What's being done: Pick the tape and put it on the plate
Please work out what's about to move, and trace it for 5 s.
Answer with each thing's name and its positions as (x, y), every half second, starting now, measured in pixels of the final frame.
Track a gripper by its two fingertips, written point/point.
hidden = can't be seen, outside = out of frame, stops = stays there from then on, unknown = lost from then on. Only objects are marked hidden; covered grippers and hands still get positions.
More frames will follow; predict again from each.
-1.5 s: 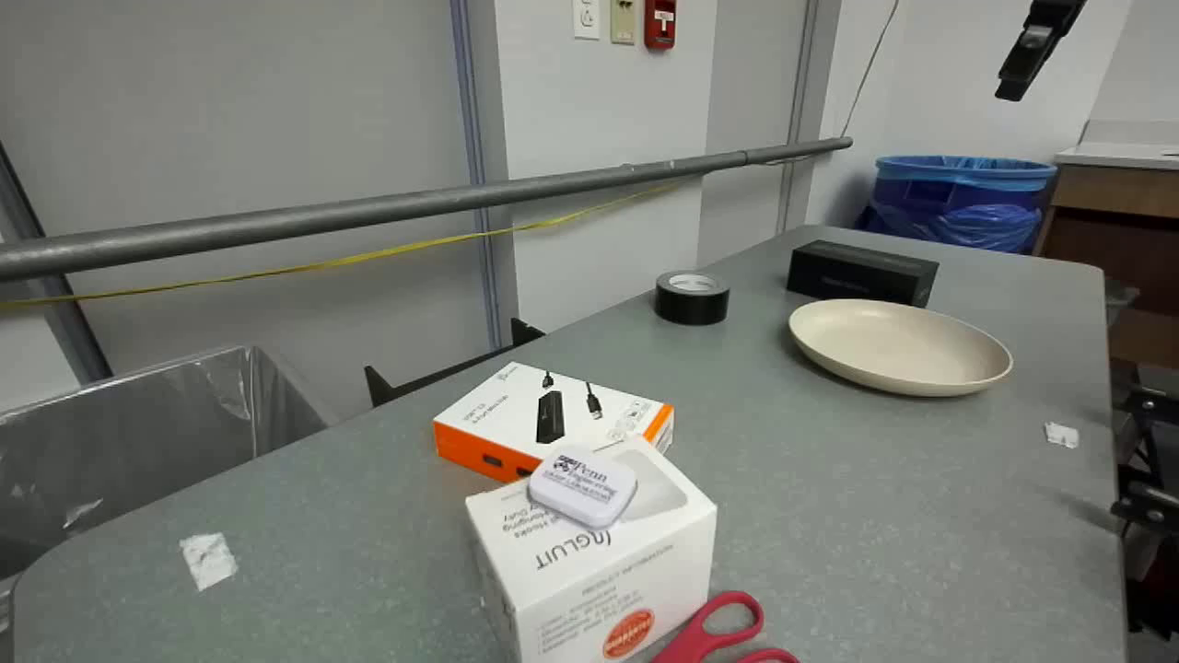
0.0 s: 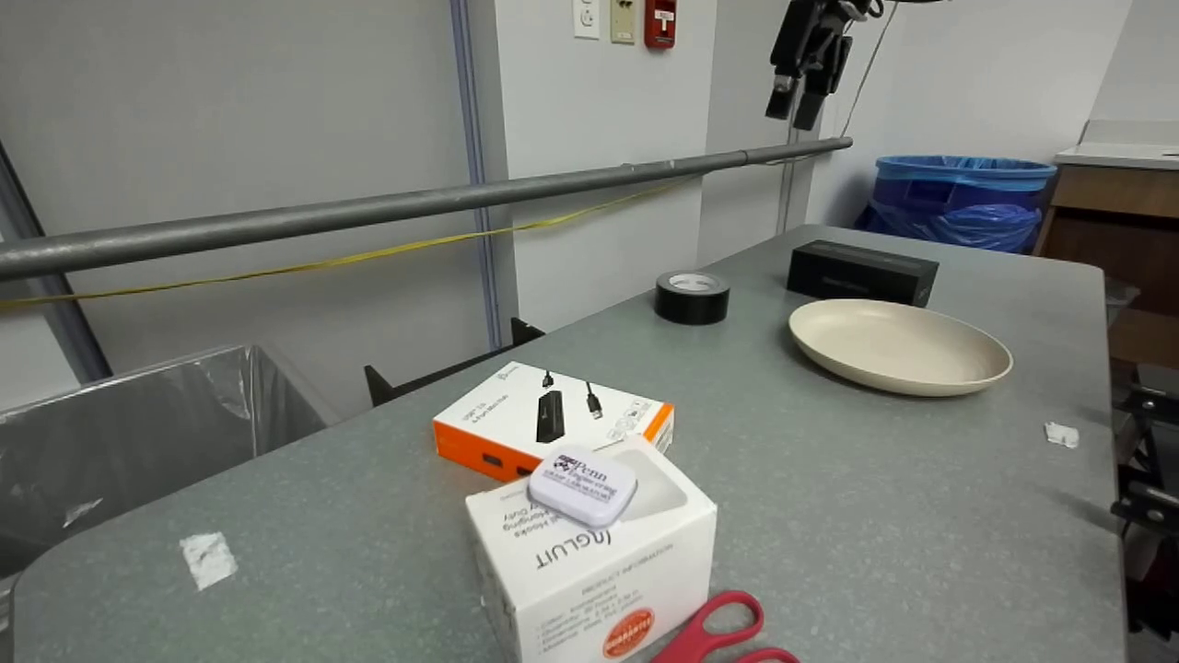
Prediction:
black tape roll: (693, 298) (693, 298) (693, 298) (693, 298) (693, 298) (693, 298) (689, 277) (705, 228) (761, 245) (833, 297) (886, 335)
robot gripper: (776, 118)/(803, 129) (735, 175)/(770, 178) (694, 232)/(737, 228) (661, 280)/(709, 269) (659, 288)/(697, 278) (657, 296)/(685, 286) (656, 279)/(674, 271) (679, 229)/(691, 222) (739, 248)/(749, 239) (813, 306)/(823, 293) (869, 349)/(879, 334)

